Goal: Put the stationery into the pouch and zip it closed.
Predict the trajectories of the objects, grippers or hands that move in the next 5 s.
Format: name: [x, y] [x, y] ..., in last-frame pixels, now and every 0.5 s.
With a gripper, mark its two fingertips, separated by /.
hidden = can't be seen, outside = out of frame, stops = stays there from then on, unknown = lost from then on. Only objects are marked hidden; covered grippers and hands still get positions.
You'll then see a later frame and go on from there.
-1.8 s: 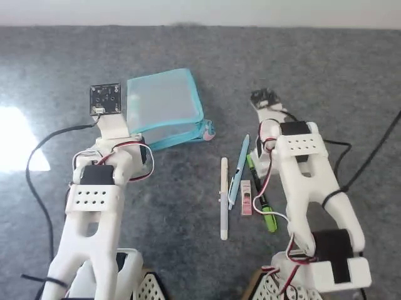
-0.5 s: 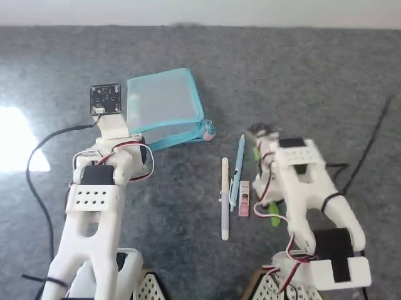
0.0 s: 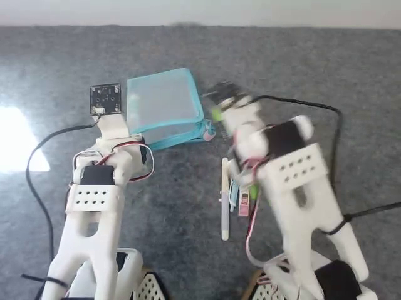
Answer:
blue mesh zipper pouch: [167, 109] [167, 108] [167, 107] [167, 107] [169, 110] [176, 120] [178, 119] [180, 116] stops
green and black marker: [236, 153] [202, 161] [198, 164] [197, 166] [203, 159] [197, 147] [232, 155] [275, 157] [267, 162] [260, 168] [259, 171]
white glue stick: [134, 112] [135, 112] [135, 111] [135, 111] [141, 108] [162, 95] [169, 90] [176, 84] stops
left gripper: [133, 133]/[135, 137] [134, 133]/[135, 137] [134, 133]/[135, 137] [134, 133]/[135, 137] [136, 134]/[137, 139] [142, 140]/[143, 145] [142, 139]/[143, 144] [143, 136]/[144, 141] stops
right gripper: [237, 165]/[244, 161] [199, 163]/[206, 157] [194, 166]/[201, 161] [193, 168]/[200, 163] [199, 162]/[206, 157] [195, 150]/[201, 146] [228, 157]/[235, 154] [272, 162]/[281, 159] [267, 170]/[279, 165] [262, 178]/[277, 171] [261, 180]/[271, 174]

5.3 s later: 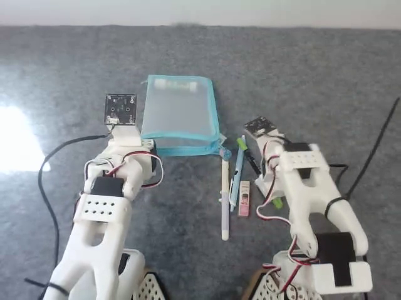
green and black marker: [259, 172] [246, 165] [212, 171] [206, 140] [190, 119] [183, 125] [177, 129] stops
pink eraser: [244, 199] [244, 199] hidden [244, 199] [244, 199] [244, 199] [244, 199] [244, 199] [242, 199] [236, 199] [237, 199]
cream and lilac pen: [225, 199] [225, 199] [225, 199] [225, 199] [225, 199] [225, 199] [225, 199] [225, 199] [225, 199] [221, 198] [212, 197]
white glue stick: [176, 84] [176, 84] [176, 84] [174, 83] [169, 80] stops
right gripper: [260, 180]/[268, 176] [251, 176]/[258, 171] [219, 181]/[225, 175] [208, 148]/[215, 142] [197, 133]/[207, 128] [209, 159]/[223, 152] [226, 186]/[243, 180] [226, 187]/[246, 182] [234, 196]/[250, 191] [223, 199]/[240, 193] [227, 198]/[239, 194]

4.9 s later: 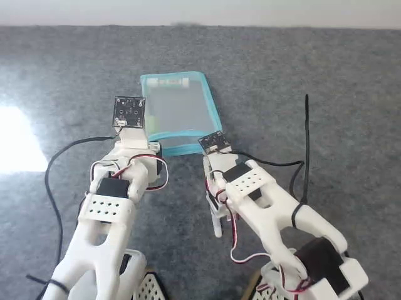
pink eraser: [233, 200] [256, 193] hidden hidden hidden [272, 170] [266, 158] hidden hidden hidden hidden
white glue stick: [168, 82] [168, 82] [168, 82] [168, 82] [168, 82] [168, 82] [168, 82] [168, 82] [164, 81] [159, 79] [157, 79]
right gripper: [223, 200]/[236, 195] [250, 187]/[260, 183] [260, 171]/[270, 166] [263, 171]/[273, 166] [266, 171]/[277, 165] [267, 169]/[276, 164] [251, 165]/[260, 160] [197, 169]/[206, 163] [185, 152]/[195, 145] [173, 134]/[184, 127] [181, 135]/[193, 129]

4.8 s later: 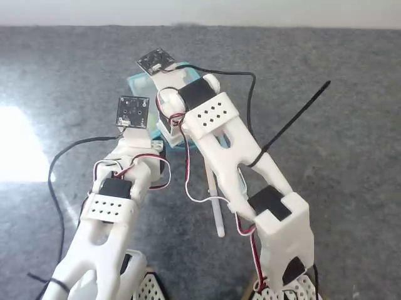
light blue pen: [234, 167] [234, 167] [234, 167] [234, 167] [247, 159] [248, 165] [248, 171] [249, 176] [258, 173] [266, 171] [260, 203]
right gripper: [165, 124]/[177, 117] [205, 152]/[216, 147] [220, 165]/[232, 160] [229, 172]/[242, 167] [247, 167]/[254, 165] [247, 171]/[254, 168] [246, 174]/[253, 172] [245, 177]/[253, 175] [255, 175]/[262, 173] [265, 174]/[271, 170] [245, 192]/[251, 188]

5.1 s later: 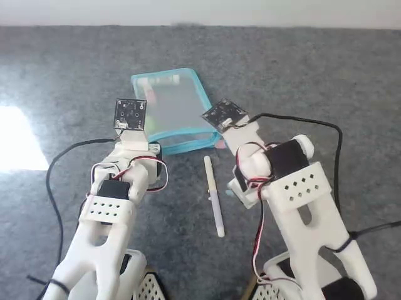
light blue pen: [258, 211] [259, 216] [258, 217] [257, 219] [256, 214] [248, 185] [224, 164] [212, 162] [226, 189] [219, 179] [212, 169]
right gripper: [239, 197]/[246, 193] [267, 177]/[273, 173] [261, 198]/[268, 194] [255, 219]/[263, 214] [254, 216]/[261, 212] [246, 189]/[253, 185] [216, 158]/[223, 154] [199, 148]/[205, 144] [210, 172]/[216, 167] [204, 163]/[210, 159] [196, 152]/[202, 148]

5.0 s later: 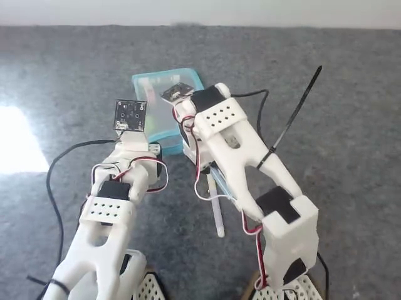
blue mesh zipper pouch: [175, 111] [167, 105] [171, 109] [175, 112] stops
pink eraser: [148, 92] [137, 92] [143, 92] [147, 92] stops
light blue pen: [212, 169] [196, 127] [179, 127] [165, 127] stops
cream and lilac pen: [214, 196] [214, 196] [214, 196] [214, 196] [214, 196] [214, 196] [215, 197] [232, 197] [231, 181] [214, 193] [216, 197]
white glue stick: [159, 81] [145, 78] [152, 79] [157, 80] stops
right gripper: [196, 152]/[202, 148] [189, 123]/[195, 119] [189, 124]/[202, 117] [192, 137]/[211, 129] [206, 190]/[223, 182] [202, 204]/[219, 194] [212, 201]/[220, 196] [224, 194]/[231, 189] [228, 184]/[235, 178] [208, 194]/[214, 187] [209, 196]/[215, 190]

